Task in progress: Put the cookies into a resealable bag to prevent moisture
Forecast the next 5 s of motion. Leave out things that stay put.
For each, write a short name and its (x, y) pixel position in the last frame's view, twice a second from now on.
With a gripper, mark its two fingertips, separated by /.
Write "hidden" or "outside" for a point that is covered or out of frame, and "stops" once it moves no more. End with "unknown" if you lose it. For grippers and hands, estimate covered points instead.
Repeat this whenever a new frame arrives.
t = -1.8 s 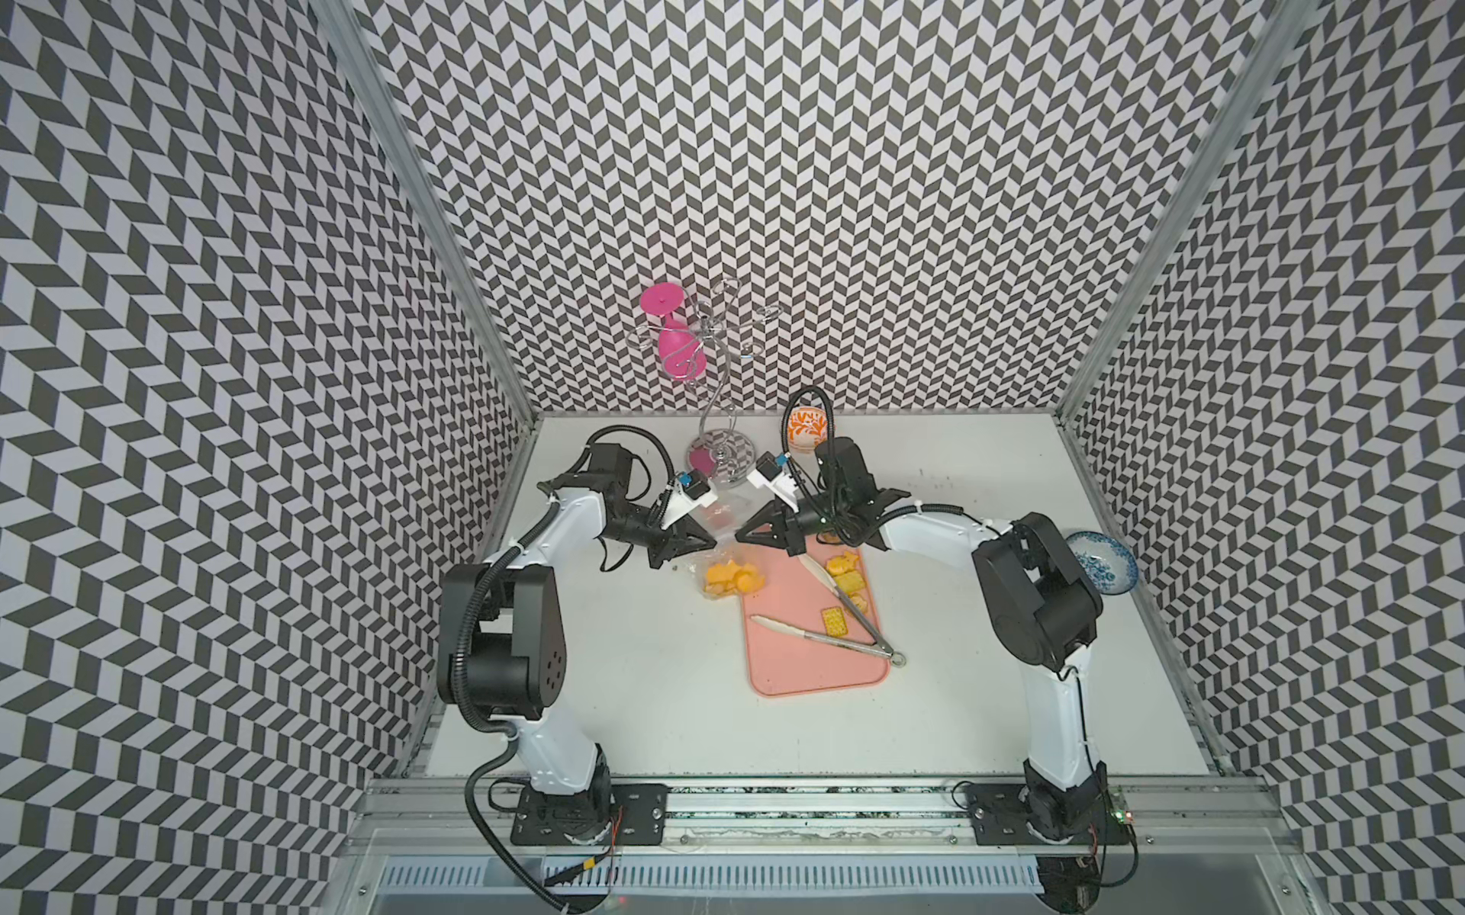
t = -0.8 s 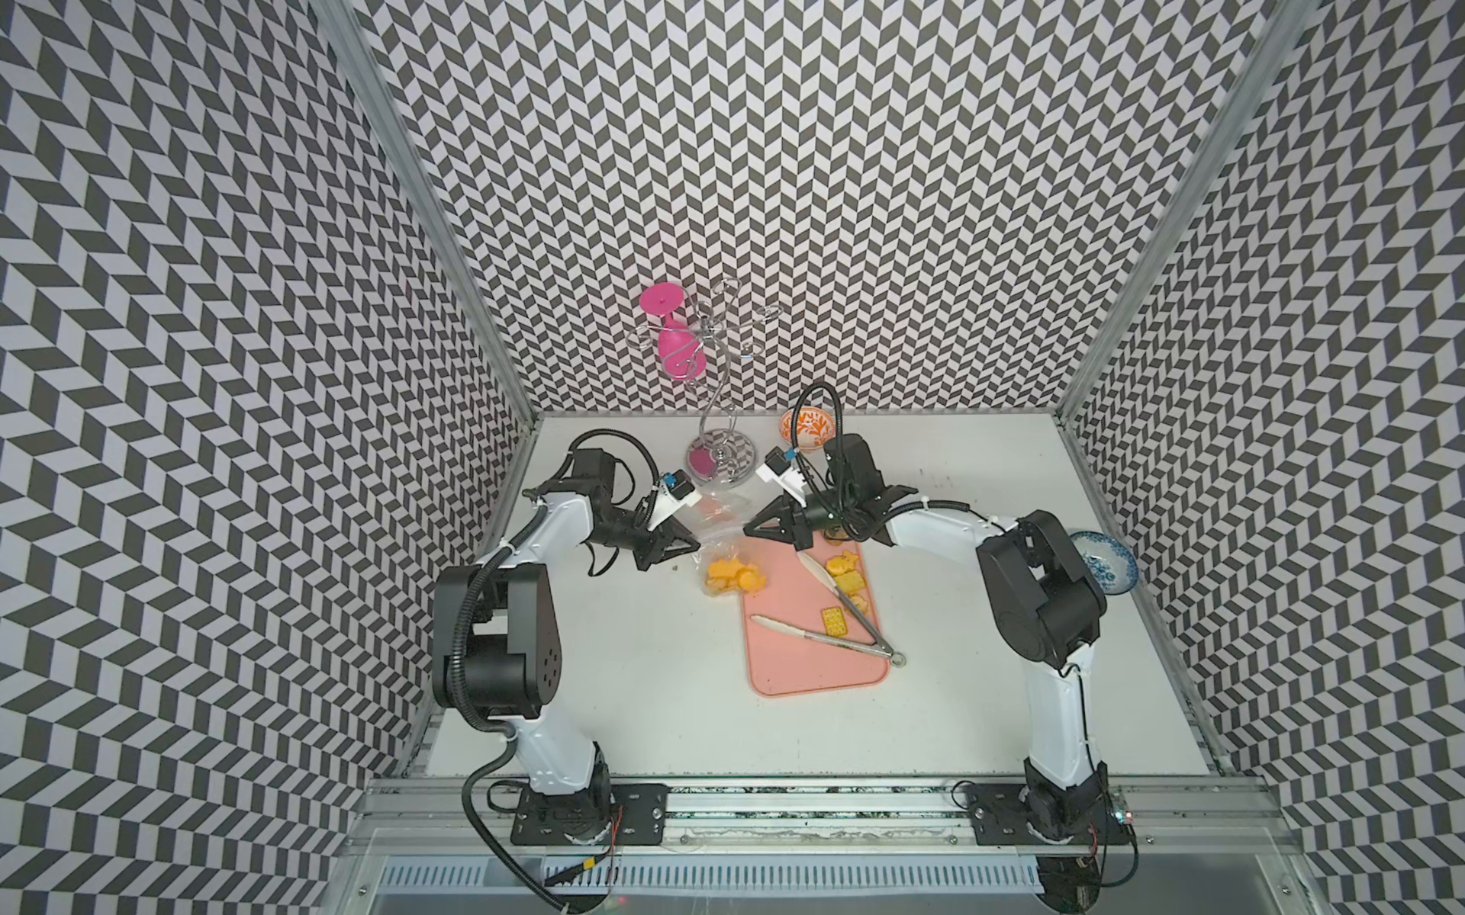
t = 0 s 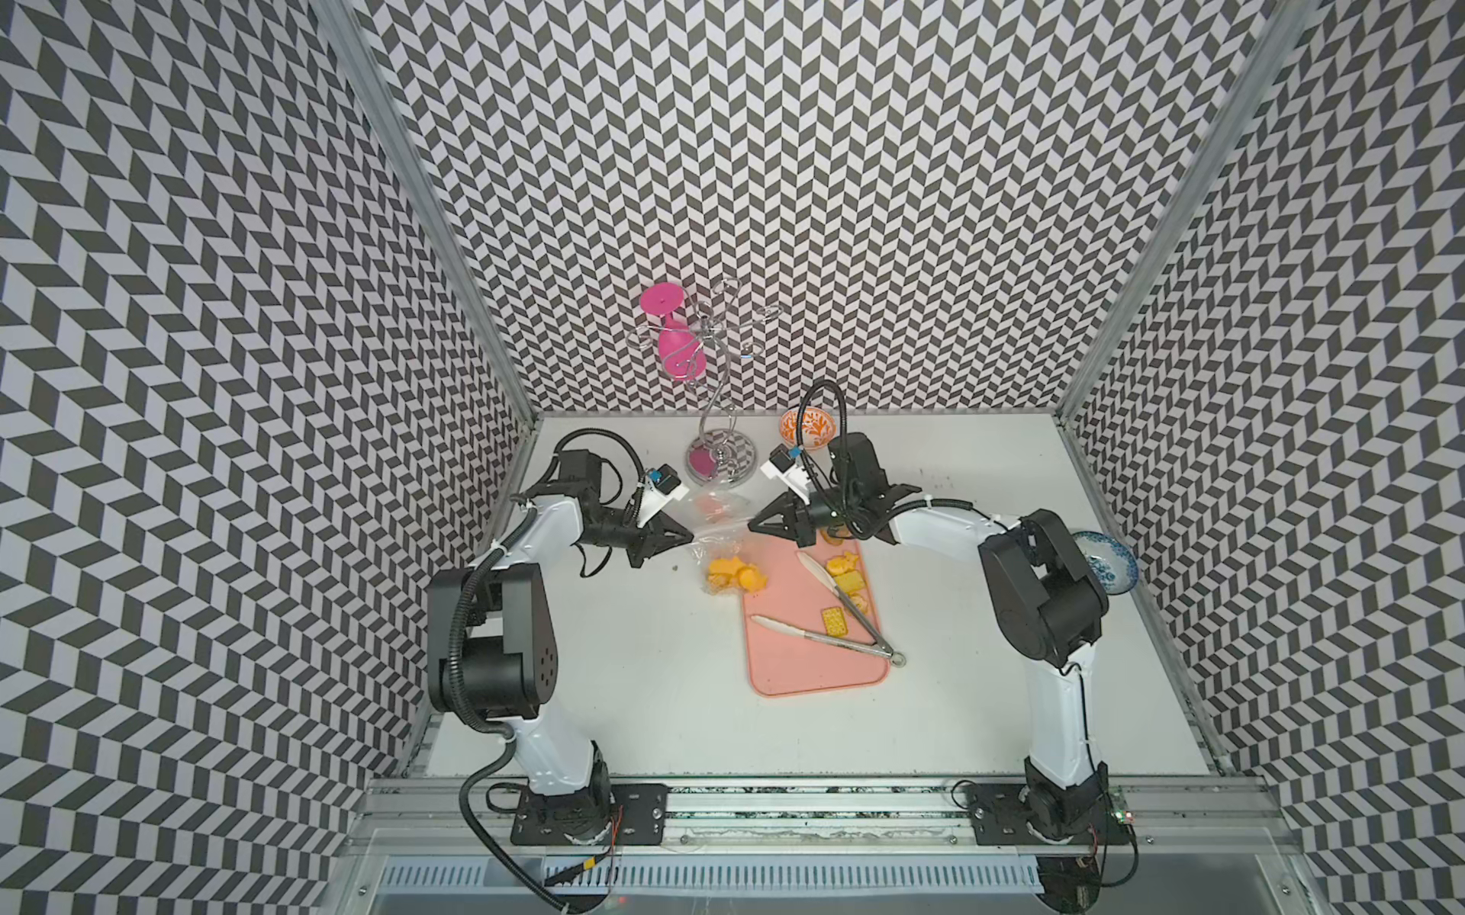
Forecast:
right gripper: (748, 524)/(751, 533) (707, 542)/(714, 551) (706, 537)/(712, 545) (709, 534)/(713, 541) (726, 538)/(728, 544) (724, 544)/(726, 551) (717, 540)/(719, 547) (717, 535)/(720, 542) (726, 538)/(728, 544) (746, 532)/(748, 538) (756, 522)/(756, 536)

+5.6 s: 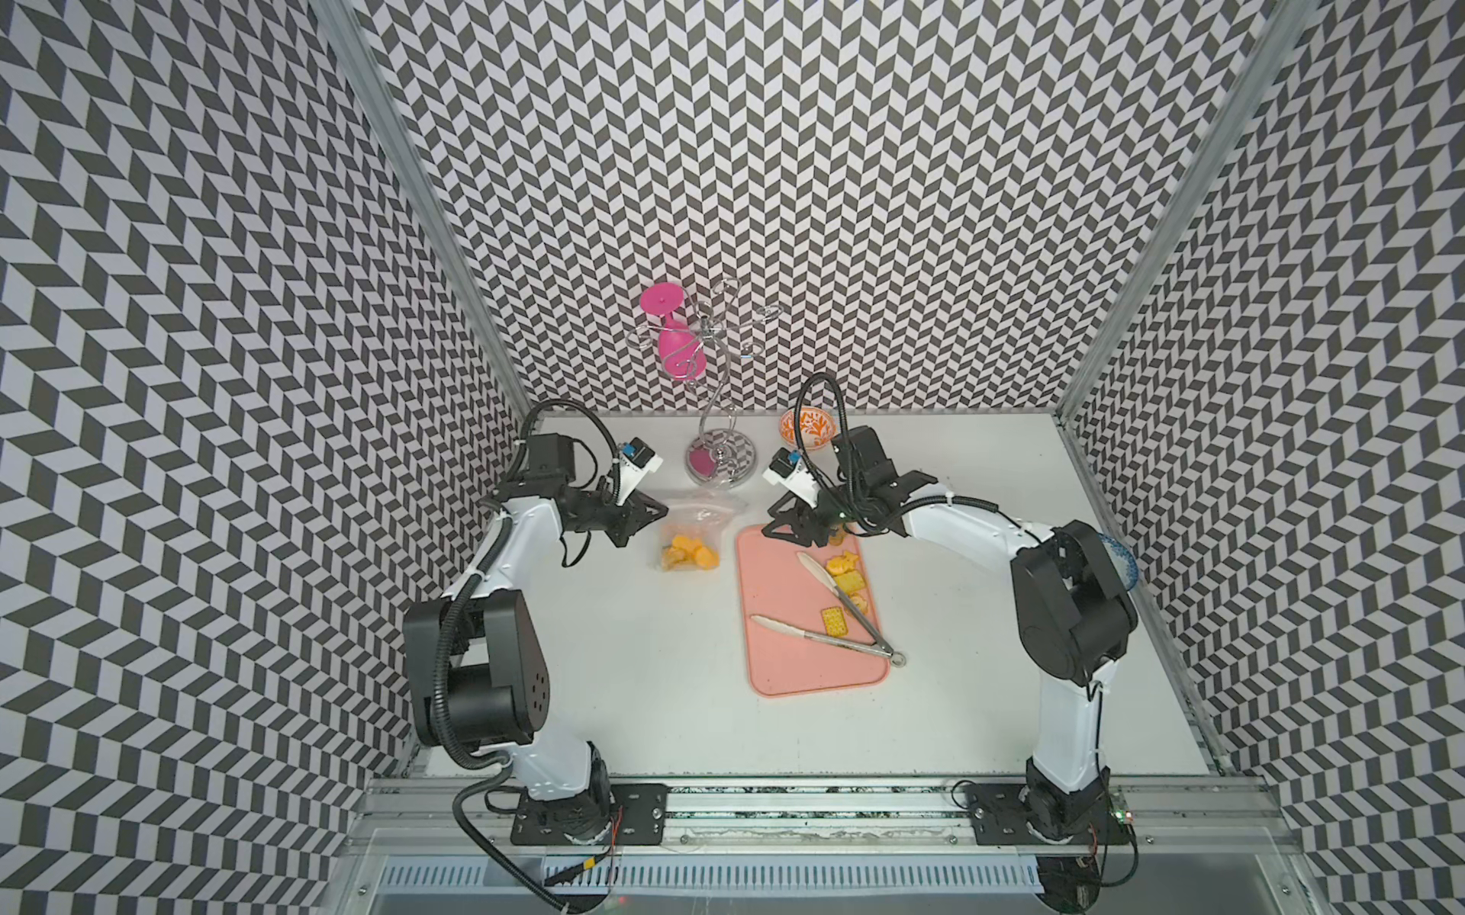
clear resealable bag filled with cookies: (694, 538) (631, 526) (595, 524) (597, 531) (597, 531) (597, 531) (597, 531) (597, 531) (597, 531) hidden hidden
clear resealable bag with pink label: (682, 499) (682, 499) (682, 499) (682, 499) (682, 499) (682, 499) (686, 500) (695, 499) (714, 533) stops
left gripper: (668, 508)/(666, 512) (598, 504)/(597, 511) (561, 486)/(561, 502) (597, 444)/(597, 471) (645, 458)/(643, 479) (662, 474)/(663, 491) (662, 485)/(661, 496) (667, 488)/(666, 495) (685, 526)/(685, 533) (695, 531)/(693, 537) (702, 533)/(700, 540)
right gripper: (767, 510)/(762, 533) (773, 504)/(764, 529) (787, 495)/(774, 522) (817, 494)/(799, 522) (837, 514)/(822, 531) (854, 517)/(836, 534) (856, 512)/(836, 529) (826, 510)/(813, 525) (735, 534)/(738, 543) (709, 546)/(710, 555) (695, 554)/(695, 563)

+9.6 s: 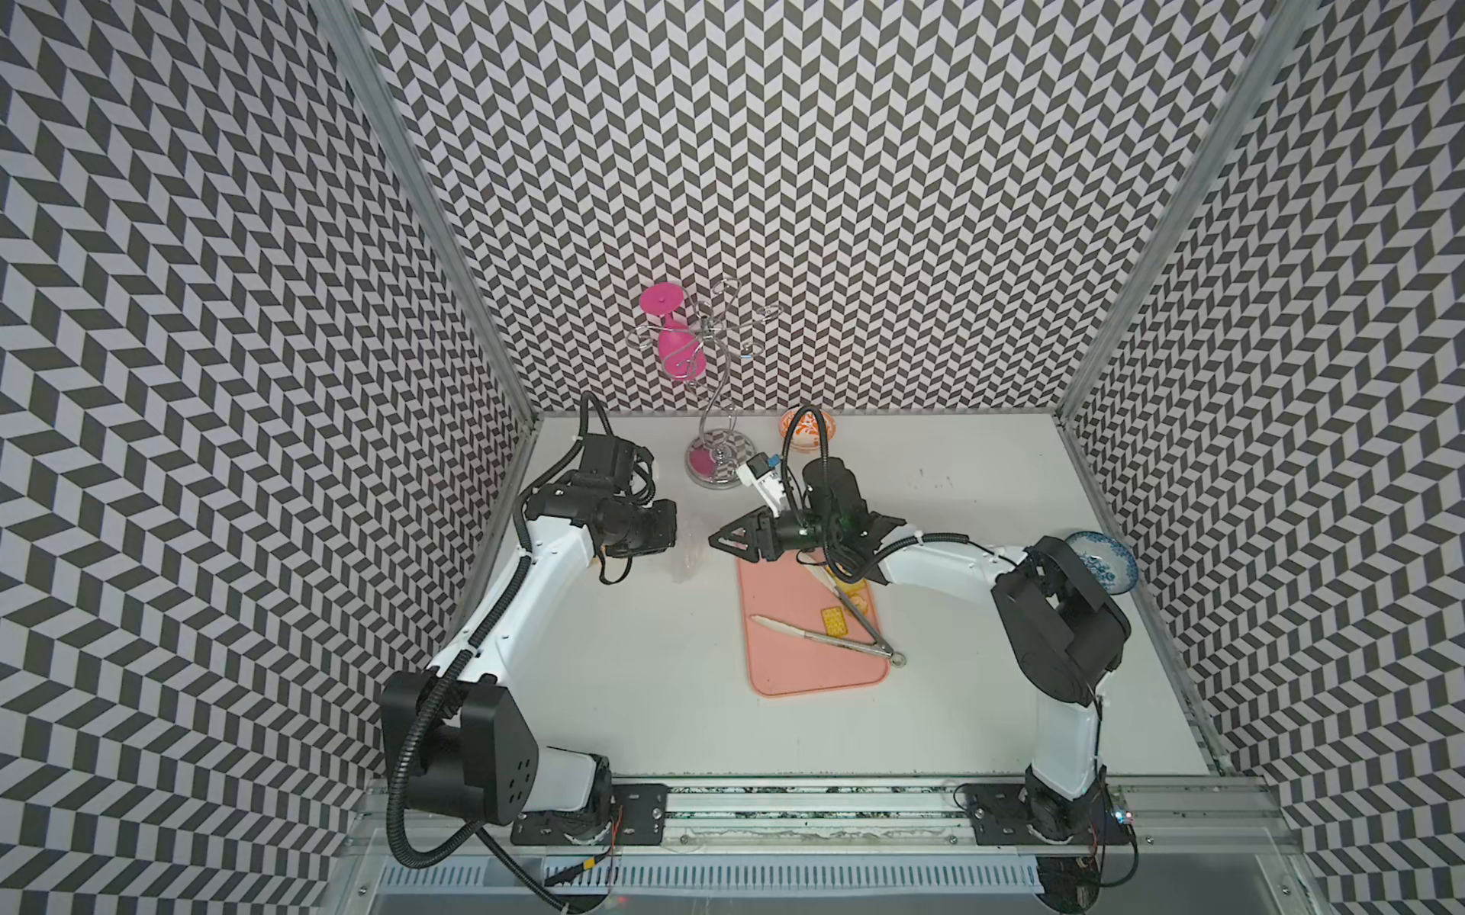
clear resealable bag with pink label: (691, 547) (698, 551) (695, 552) (693, 554) (700, 553) (696, 549) (709, 553) stops
left gripper: (675, 533)/(673, 542) (690, 538)/(688, 546) (692, 538)/(690, 545) (689, 540)/(687, 547) (687, 541)/(684, 548) (675, 546)/(672, 553) (683, 548)/(681, 555) (701, 543)/(698, 550) (712, 547)/(709, 554) (716, 540)/(714, 547) (706, 548)/(704, 555)

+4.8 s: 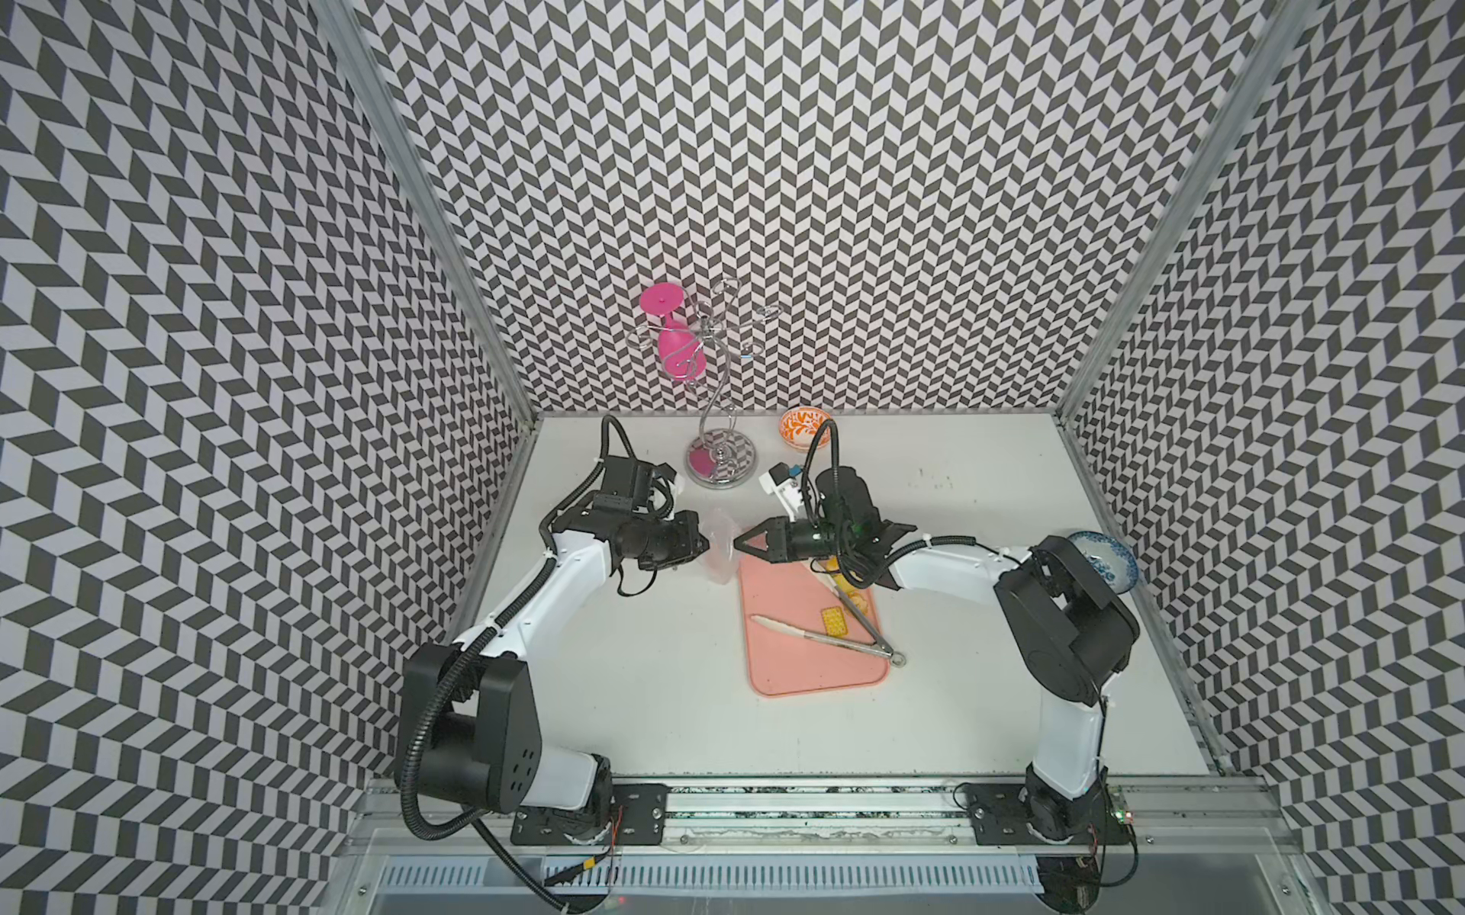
clear resealable bag with pink label: (719, 544) (714, 562) (712, 576) stops
metal tongs with white tips: (838, 620) (838, 620) (838, 620) (838, 620) (838, 620) (837, 620) (834, 617) (847, 600) (865, 596) (864, 606) (866, 639)
left gripper: (707, 542)/(705, 549) (704, 556)/(702, 563) (706, 569)/(703, 575) stops
right gripper: (732, 540)/(735, 547) (737, 551)/(739, 558) (740, 565)/(743, 572) (767, 577)/(781, 593) (823, 605)/(850, 616) (853, 653)/(878, 629) (836, 642)/(860, 619) (849, 621)/(868, 603) (864, 614)/(881, 595) (858, 616)/(875, 603) (858, 646)/(876, 635)

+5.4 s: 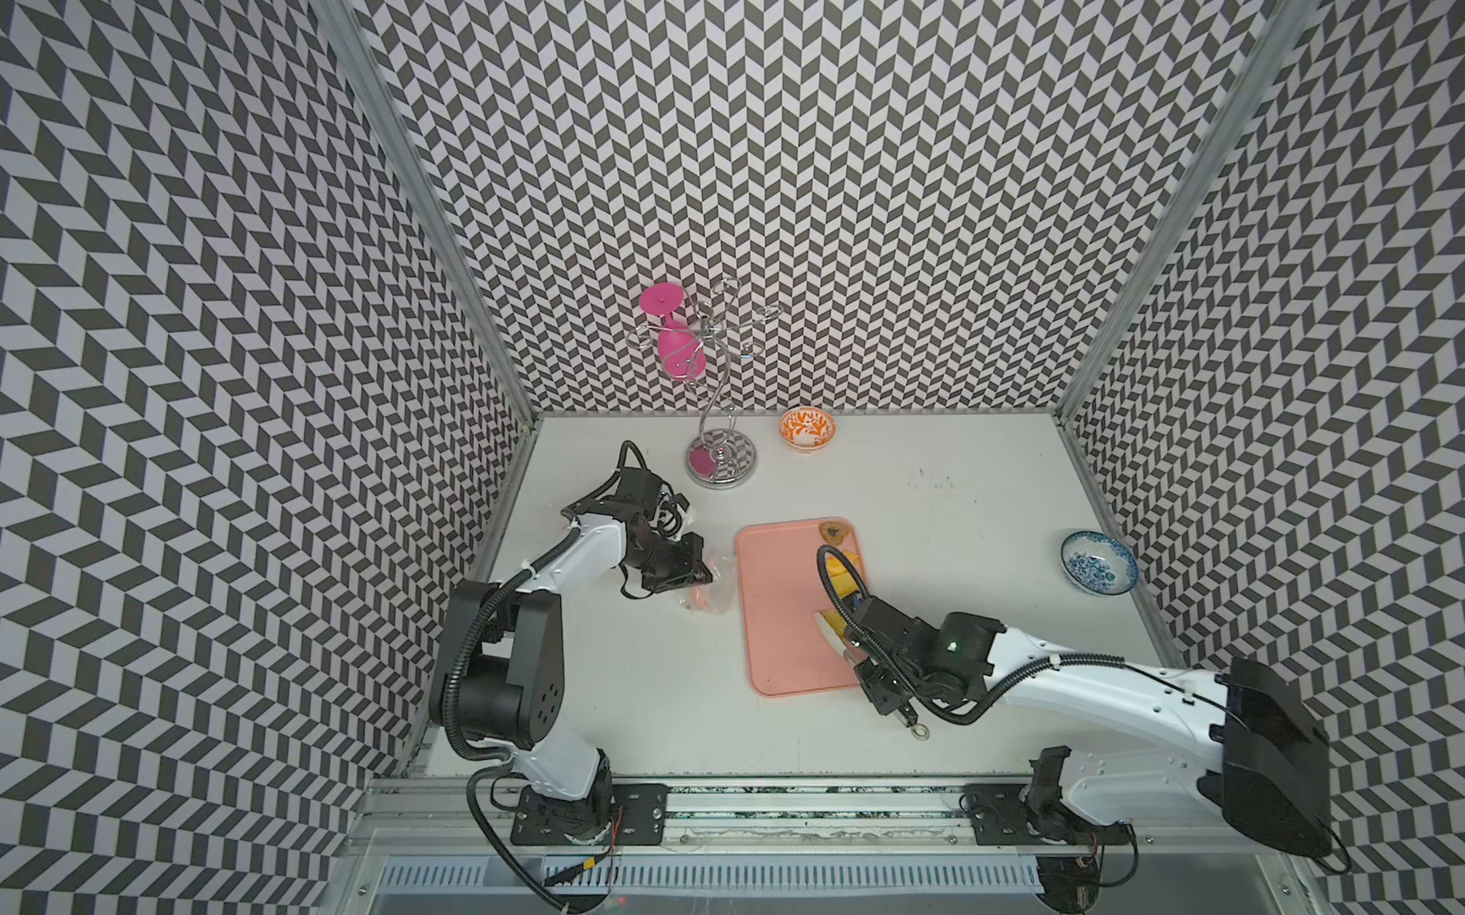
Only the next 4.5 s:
metal tongs with white tips: (868, 666) (863, 661) (858, 677) (847, 650) (801, 606) (793, 608) (785, 611) (799, 598) (849, 597) (870, 607)
yellow square cookie: (833, 620) hidden hidden hidden (762, 556) (752, 562) (742, 567) (731, 582) (722, 592) (721, 592)
right gripper: (858, 670)/(877, 661) (849, 663)/(870, 657) (845, 675)/(865, 666) (835, 654)/(854, 645) (803, 627)/(820, 615) (793, 627)/(809, 614) (783, 627)/(799, 613) (797, 614)/(813, 600) (846, 609)/(863, 598) (864, 614)/(882, 605)

